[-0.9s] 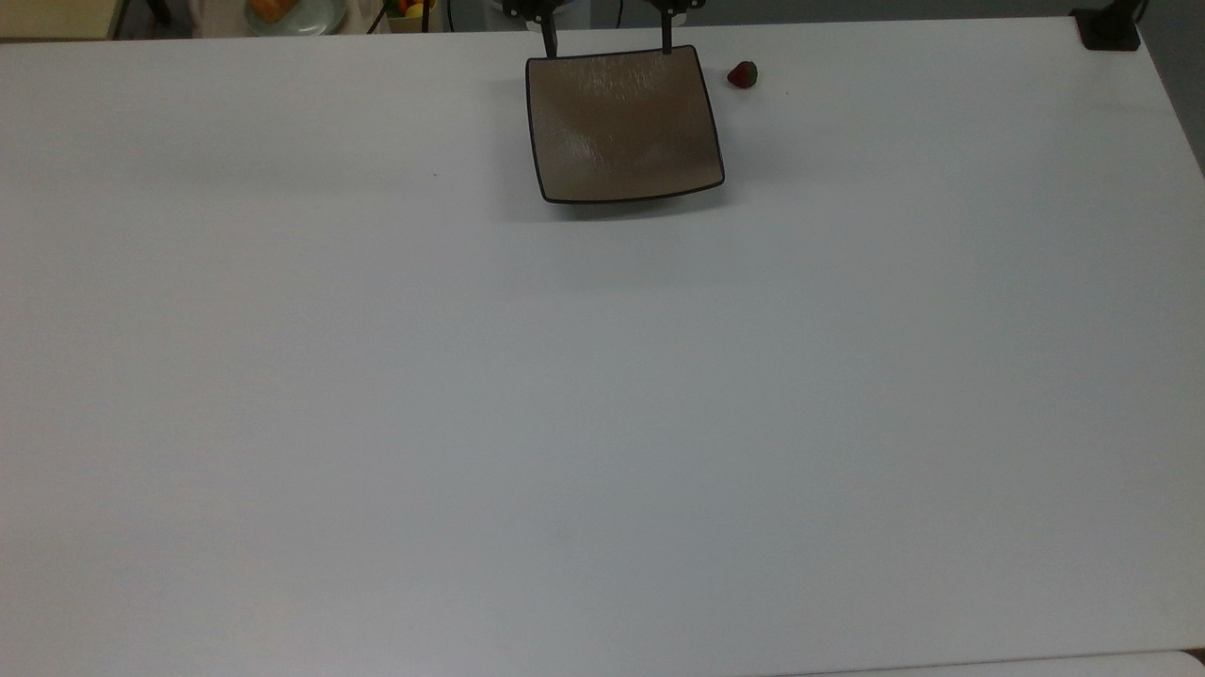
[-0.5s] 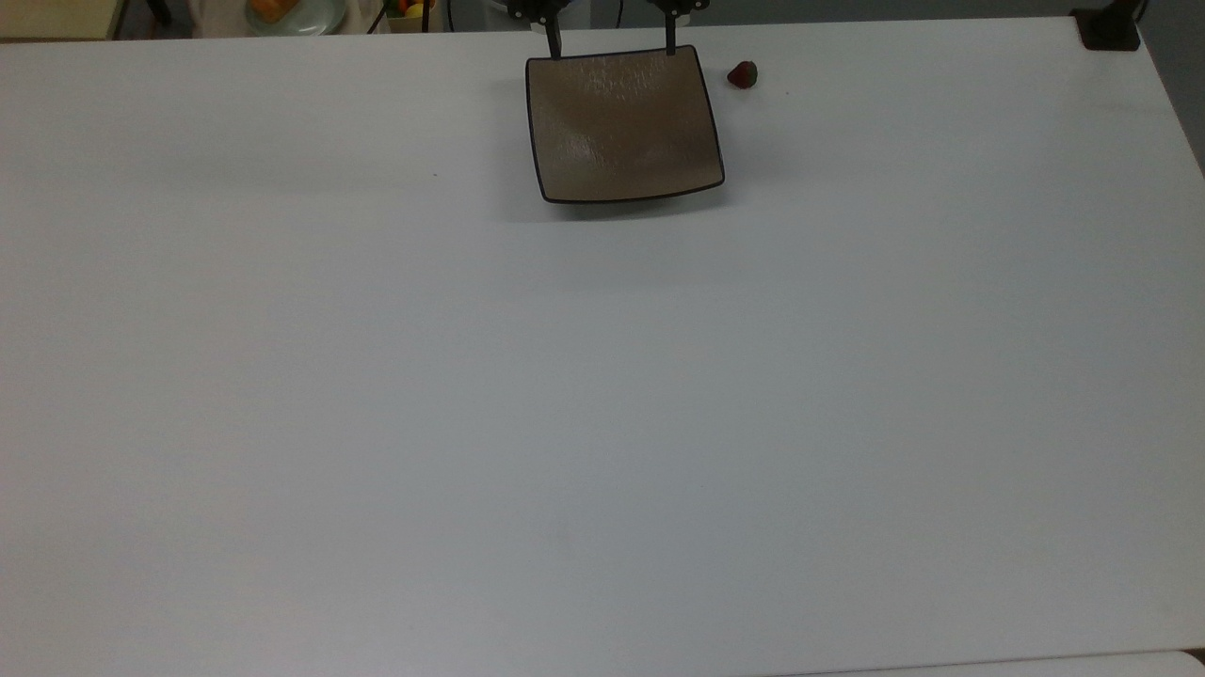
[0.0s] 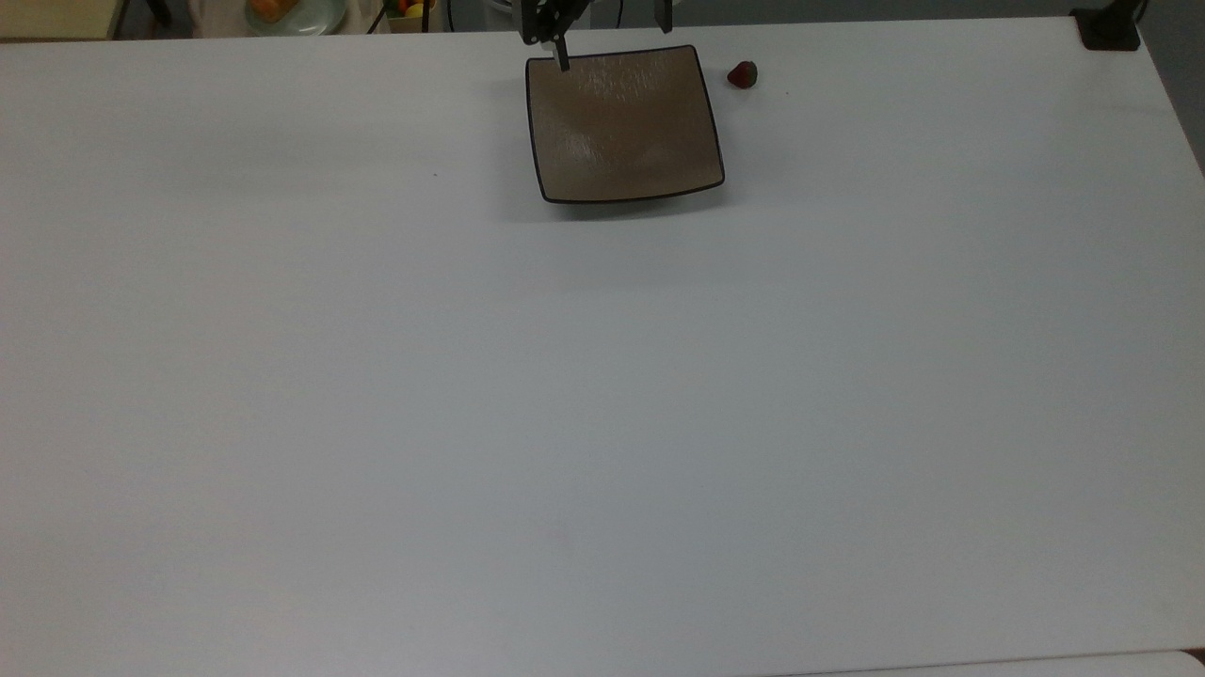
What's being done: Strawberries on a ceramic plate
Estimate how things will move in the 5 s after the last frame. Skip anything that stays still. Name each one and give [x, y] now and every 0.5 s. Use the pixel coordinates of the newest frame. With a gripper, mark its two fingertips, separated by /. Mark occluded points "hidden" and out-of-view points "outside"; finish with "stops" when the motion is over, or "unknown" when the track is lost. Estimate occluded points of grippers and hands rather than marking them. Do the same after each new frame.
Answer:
small red strawberry: [744, 75] [744, 75] [744, 75] [744, 75] [744, 75] [744, 75] [744, 75] [744, 75] [744, 75] [771, 70] [799, 44]
gripper: [577, 28]/[672, 3] [614, 30]/outside outside outside [736, 38]/outside [743, 69]/[784, 28] [734, 86]/[770, 47] [727, 88]/[755, 57] [732, 81]/[745, 67] [753, 80]/[767, 67] [798, 59]/[816, 48]

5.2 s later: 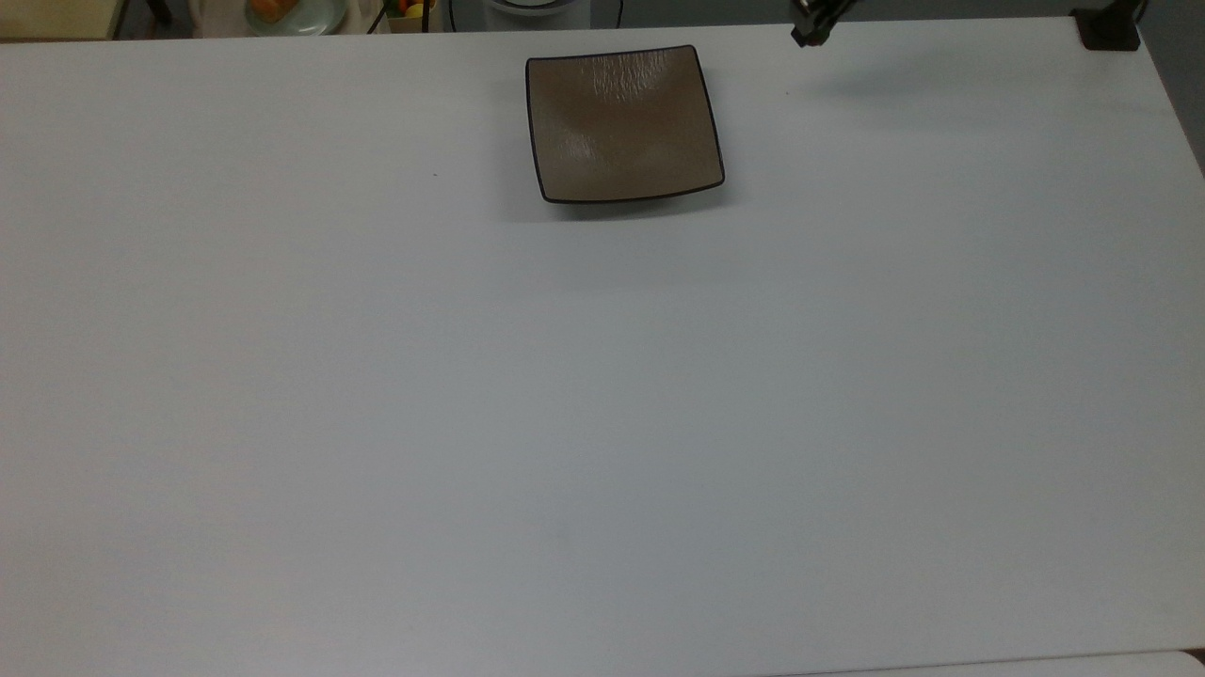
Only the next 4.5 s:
small red strawberry: [808, 32] [749, 8] [668, 37] [642, 60] hidden hidden [625, 141] stops
gripper: [800, 39]/[818, 30] [746, 2]/outside [657, 25]/[685, 23] [629, 54]/[656, 52] [613, 116]/[638, 114] [604, 126]/[639, 123] [594, 120]/[669, 125] [618, 70]/[706, 82] [586, 4]/[685, 20] [527, 11]/[630, 19]

